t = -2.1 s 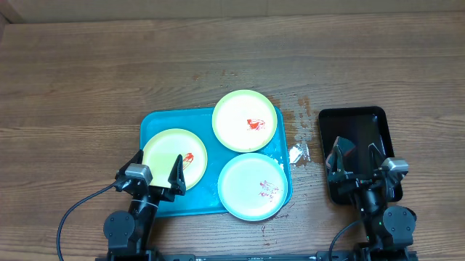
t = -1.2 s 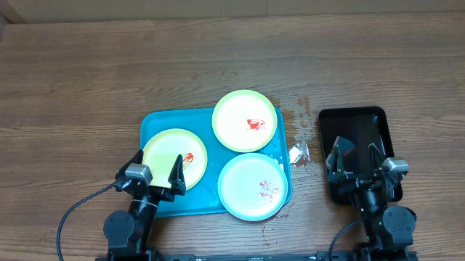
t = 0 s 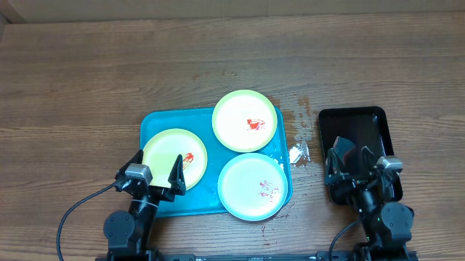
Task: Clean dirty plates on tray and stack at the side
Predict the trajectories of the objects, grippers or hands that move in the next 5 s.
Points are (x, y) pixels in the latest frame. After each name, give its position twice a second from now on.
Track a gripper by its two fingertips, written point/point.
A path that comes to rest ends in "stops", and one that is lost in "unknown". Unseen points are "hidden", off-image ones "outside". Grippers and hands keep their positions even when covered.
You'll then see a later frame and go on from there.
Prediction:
robot's left gripper: (143, 152)/(179, 156) (143, 152)/(179, 156) (143, 152)/(179, 156) (143, 152)/(179, 156) (143, 152)/(179, 156) (139, 151)/(175, 154) (134, 145)/(172, 146) (130, 140)/(168, 132) (139, 147)/(174, 139) (140, 141)/(172, 131) (144, 122)/(161, 116)
robot's right gripper: (331, 151)/(364, 150) (324, 142)/(354, 138) (300, 136)/(320, 136) (300, 150)/(325, 151) (327, 139)/(364, 139) (316, 144)/(349, 142) (309, 145)/(340, 142) (308, 147)/(339, 149) (309, 156)/(339, 160) (309, 164)/(340, 170) (314, 164)/(347, 170)

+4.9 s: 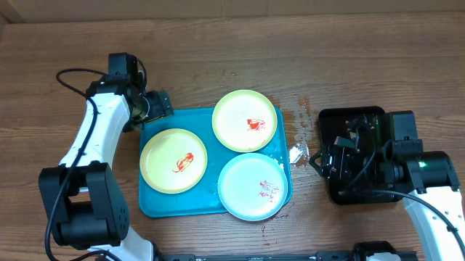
robot's left gripper: (139, 122)/(168, 110) (143, 138)/(154, 135) (127, 165)/(148, 155) (136, 168)/(147, 162) (135, 161)/(147, 156) (137, 162)/(148, 158) (141, 163)/(148, 160) (142, 161)/(154, 156) (143, 144)/(156, 139) (143, 142)/(157, 138) (153, 146)/(156, 145)
robot's right gripper: (312, 162)/(343, 168) (315, 167)/(349, 173) (310, 173)/(341, 181) (308, 174)/(339, 182) (308, 174)/(339, 182) (308, 176)/(339, 184) (308, 176)/(339, 184) (308, 176)/(339, 184) (306, 175)/(337, 185) (306, 178)/(337, 189) (306, 180)/(336, 191)

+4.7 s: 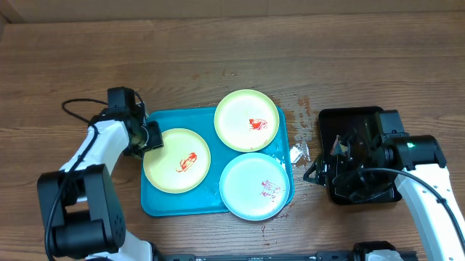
yellow plate: (177, 161) (181, 155) (185, 149) (190, 143) stops
green and pink sponge: (341, 152) (341, 152) (341, 152) (341, 152) (340, 153) (339, 154) (338, 156) (341, 158) (348, 161) (351, 167) (348, 172)
robot's left gripper: (147, 146)/(160, 142) (152, 146)/(157, 145) (154, 154)/(162, 152) (161, 155)/(161, 155) stops
robot's right gripper: (306, 179)/(336, 190) (306, 180)/(336, 191) (305, 177)/(335, 187) (304, 169)/(334, 178) (314, 168)/(325, 171) (328, 146)/(353, 159) (339, 152)/(352, 160) (341, 155)/(341, 156) (356, 146)/(356, 147) (354, 166)/(354, 166) (352, 167)/(352, 167)

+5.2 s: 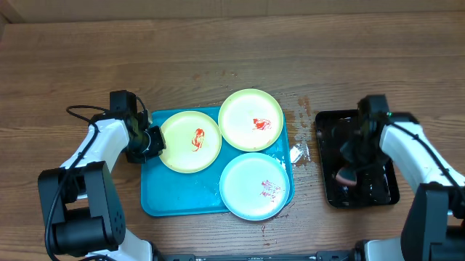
green and pink sponge: (348, 173) (357, 136) hidden hidden (414, 94) (414, 94) (354, 123) (287, 132) (234, 142) (205, 150) (211, 150)
robot's left gripper: (160, 152)/(160, 152) (160, 152)/(160, 152) (160, 152)/(160, 152) (160, 153)/(160, 152) (160, 153)/(160, 152) (160, 153)/(161, 152) (160, 153)/(161, 153) (160, 153)/(161, 153) (161, 153)/(161, 153) (162, 154)/(162, 153) (170, 154)/(170, 154)
robot's right gripper: (354, 166)/(354, 166) (364, 127)/(364, 127) (409, 109)/(409, 109) (396, 104)/(396, 105) (401, 104)/(401, 104) (402, 105)/(402, 105) (358, 126)/(358, 126) (285, 127)/(285, 127) (225, 135)/(225, 135) (201, 147)/(201, 147) (205, 145)/(205, 145)

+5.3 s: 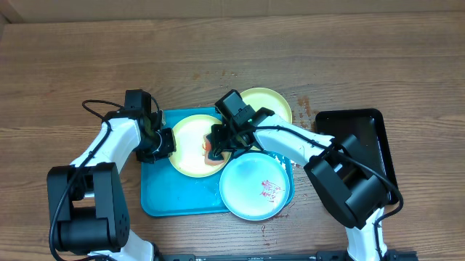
green and pink sponge: (214, 149) (200, 153) (195, 154) (204, 143) (197, 149) (191, 155) (198, 142) (213, 145) (212, 146) (200, 139) (205, 142)
robot's right gripper: (215, 146)/(216, 146) (194, 160)/(195, 160) (196, 149)/(196, 149) (213, 138)/(213, 138) (219, 144)/(219, 144) (190, 159)/(190, 159) (200, 134)/(200, 134) (222, 140)/(222, 140) (191, 171)/(191, 171) (182, 148)/(182, 148) (211, 138)/(211, 138)

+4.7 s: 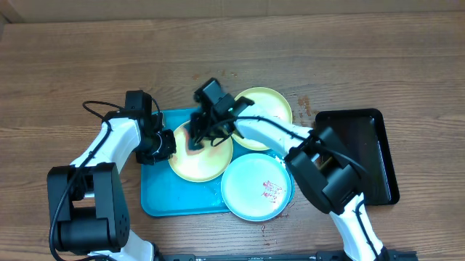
yellow plate: (201, 150) (202, 151) (202, 148) (198, 135) (186, 130) (175, 125) (181, 128) (179, 128) (182, 128) (179, 127) (166, 126)
green and pink sponge: (195, 136) (211, 145) (217, 147) (222, 129) (273, 117) (324, 106) (328, 139) (330, 151) stops
robot's left gripper: (170, 156)/(170, 156) (171, 157)/(171, 157) (171, 157)/(171, 156) (167, 136)/(167, 136) (151, 124)/(151, 124) (142, 126)/(143, 126) (145, 125)/(145, 125) (159, 122)/(159, 122) (170, 112)/(170, 112) (173, 116)/(174, 116) (127, 131)/(127, 131)
robot's right gripper: (194, 135)/(194, 135) (219, 142)/(219, 142) (215, 147)/(215, 147) (215, 113)/(216, 113) (275, 94)/(275, 94) (328, 98)/(328, 98) (333, 130)/(333, 130) (334, 143)/(334, 143) stops

